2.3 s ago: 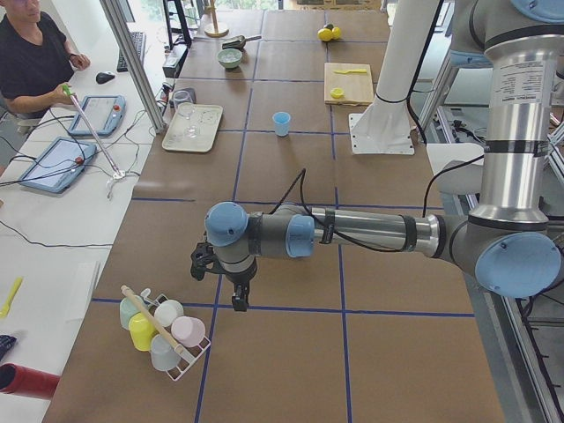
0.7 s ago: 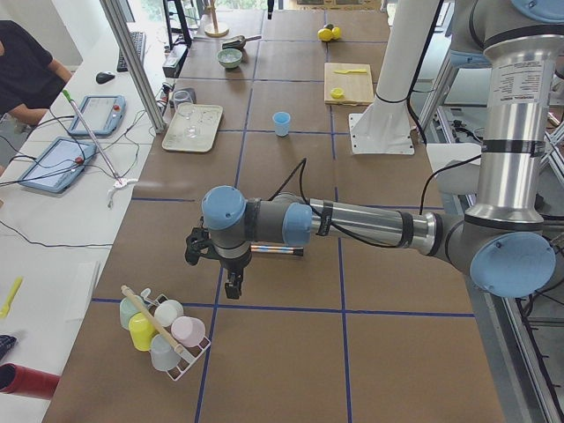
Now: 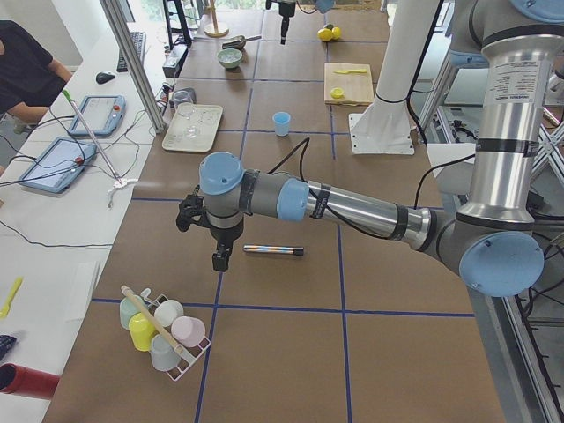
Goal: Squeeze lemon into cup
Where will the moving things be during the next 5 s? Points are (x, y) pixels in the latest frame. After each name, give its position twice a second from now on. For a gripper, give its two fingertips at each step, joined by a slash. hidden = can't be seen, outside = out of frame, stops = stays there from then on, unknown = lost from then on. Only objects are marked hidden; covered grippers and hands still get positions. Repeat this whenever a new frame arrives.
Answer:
robot's left gripper: (225, 267)/(234, 238) (223, 259)/(233, 231) (222, 258)/(232, 230) (224, 255)/(234, 228) (227, 253)/(238, 227) stops
robot's right gripper: (283, 45)/(284, 39) (302, 66)/(303, 58) (322, 82)/(323, 74) (333, 93)/(333, 84) (335, 96)/(335, 86) (337, 98)/(337, 88) (337, 99)/(337, 89) (336, 99)/(336, 89) (335, 98)/(335, 91) (334, 96)/(334, 90) (334, 92)/(334, 88)

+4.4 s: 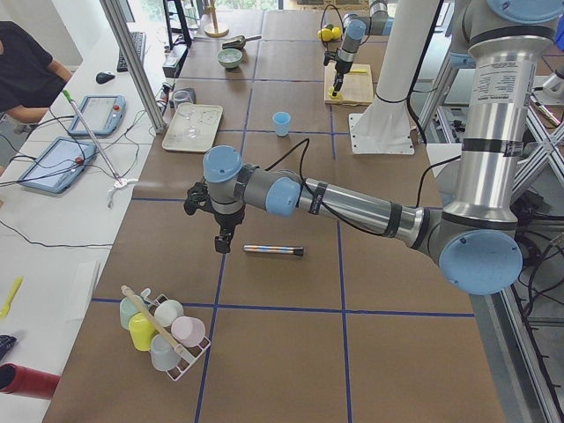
yellow lemon slice: (334, 91) (335, 88) (336, 85) (332, 81) (322, 80) (310, 81) (301, 86) (291, 92) (280, 101) (275, 112) (278, 116)
robot's left gripper: (227, 251)/(238, 225) (226, 249)/(238, 223) (226, 249)/(238, 223) (226, 247)/(237, 222) (225, 246)/(236, 220) (226, 246)/(237, 220) (239, 243)/(247, 219) (242, 246)/(249, 223) (241, 250)/(248, 227) (242, 255)/(250, 232) (243, 255)/(250, 233)
robot's right gripper: (334, 96)/(334, 90) (334, 93)/(334, 89) (334, 90)/(335, 87) (331, 86)/(331, 83) (322, 84)/(323, 81) (306, 88)/(308, 84) (298, 92)/(300, 88) (288, 99)/(291, 94) (275, 109)/(278, 104) (272, 117)/(275, 112) (277, 117)/(280, 111)

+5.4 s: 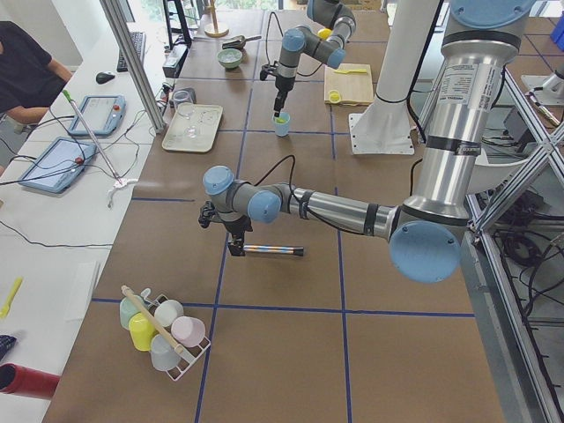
steel muddler with black tip: (273, 250) (273, 250) (273, 250) (273, 250) (273, 250) (273, 251) (273, 251) (259, 236) (249, 212) (247, 170) (245, 127)
robot's left gripper: (243, 255)/(250, 232) (243, 255)/(250, 233) (250, 253)/(255, 231) (252, 258)/(258, 237) (255, 261)/(260, 239) (256, 261)/(261, 240) (259, 256)/(260, 248) (251, 242)/(253, 236) (226, 213)/(229, 208) (220, 163)/(222, 158) (230, 116)/(231, 110)
robot's right gripper: (277, 117)/(281, 110) (277, 116)/(282, 106) (272, 102)/(276, 90) (265, 74)/(268, 64) (260, 62)/(262, 52) (259, 59)/(261, 49) (259, 59)/(261, 49) (257, 54)/(259, 45) (258, 47)/(258, 37) (263, 37)/(262, 27) (269, 25)/(268, 17)

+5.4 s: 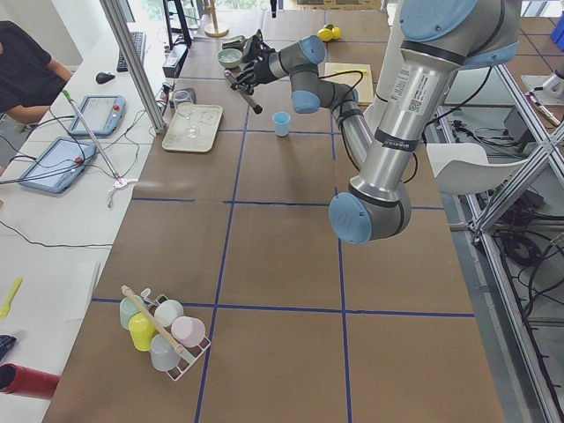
steel muddler with black tip: (243, 93) (243, 76) (250, 71) (261, 74) (270, 79) (275, 87) (276, 94) (277, 100) (278, 104) (279, 106) (280, 100)
robot's left gripper: (232, 89)/(234, 83) (231, 67)/(234, 61) (239, 61)/(244, 56) (253, 68)/(257, 64) (264, 70)/(268, 66) (269, 80)/(273, 76) (271, 86)/(274, 82) (270, 93)/(274, 89) (272, 97)/(275, 94) stops
robot's right gripper: (274, 19)/(273, 11) (274, 13)/(274, 6) (272, 13)/(272, 6) (272, 8)/(274, 2) stops

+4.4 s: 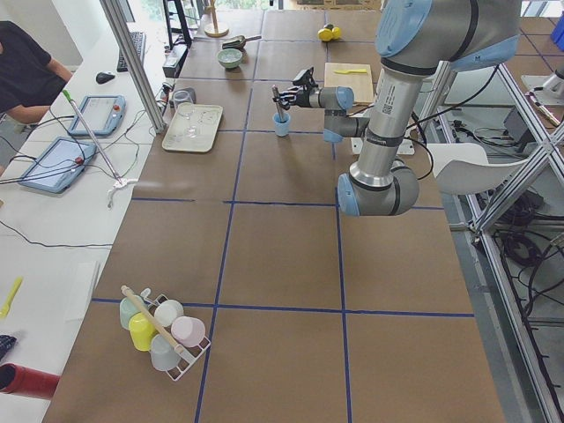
steel muddler with black tip: (279, 108) (280, 101) (280, 95) (277, 90) (272, 85) (272, 84) (278, 87) (284, 94) (286, 121) (288, 148) (288, 172)
robot's left gripper: (273, 100)/(276, 96) (273, 100)/(277, 97) (274, 90)/(277, 86) (274, 72)/(278, 69) (264, 65)/(269, 62) (265, 77)/(270, 74) (273, 72)/(278, 69) (274, 84)/(280, 81) (273, 120)/(277, 116) (280, 153)/(283, 148) (270, 181)/(271, 176)

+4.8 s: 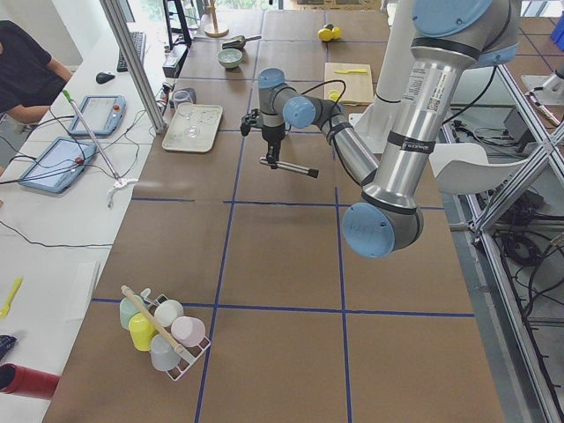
steel muddler with black tip: (289, 167) (285, 182) (280, 198) (277, 211) (276, 214) (276, 217) (276, 218) (276, 218) (276, 218) (276, 218) hidden
robot's left gripper: (274, 169)/(276, 164) (267, 201)/(268, 196) (267, 212)/(267, 207) (263, 217)/(264, 212) (262, 219)/(263, 214) (262, 222)/(263, 213) (259, 219)/(262, 204) (239, 209)/(245, 192) (208, 232)/(221, 212) (219, 283)/(233, 257) (227, 307)/(238, 277)

